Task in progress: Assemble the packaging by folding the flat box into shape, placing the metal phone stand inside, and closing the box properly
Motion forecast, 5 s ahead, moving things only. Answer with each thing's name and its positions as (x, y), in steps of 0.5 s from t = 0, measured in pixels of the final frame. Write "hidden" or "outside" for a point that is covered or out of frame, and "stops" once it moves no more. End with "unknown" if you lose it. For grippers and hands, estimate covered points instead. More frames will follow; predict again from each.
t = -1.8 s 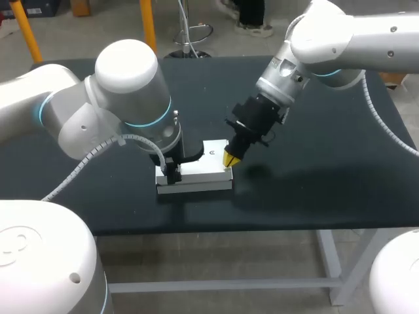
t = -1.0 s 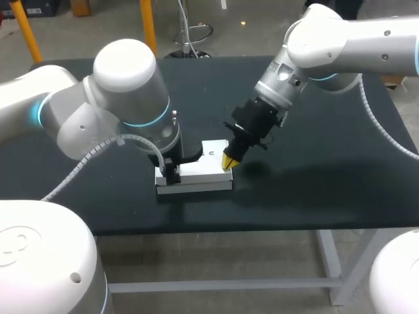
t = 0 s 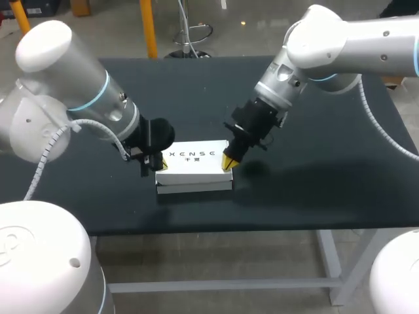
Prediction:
robot's left gripper: (162, 166) (165, 170) (165, 174) (165, 176) (162, 173) (162, 175) (167, 171) (171, 176) (174, 176) (184, 193) (188, 195)
robot's right gripper: (228, 166) (228, 167) (228, 170) (228, 172) (227, 168) (228, 173) (233, 156) (260, 144) (266, 144) (297, 134) (300, 139)

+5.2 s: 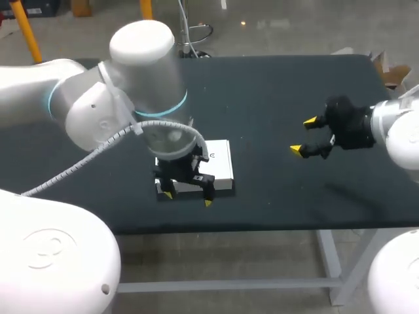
white cardboard box: (194, 166) (194, 166) (194, 166) (194, 163) (193, 151) (191, 135) (190, 118) (190, 102) (190, 91) (189, 82) (189, 80)
robot's left gripper: (190, 196) (190, 206) (189, 196) (188, 188) (190, 176) (186, 158) (186, 139) (185, 121) (185, 107) (184, 99) (184, 100)

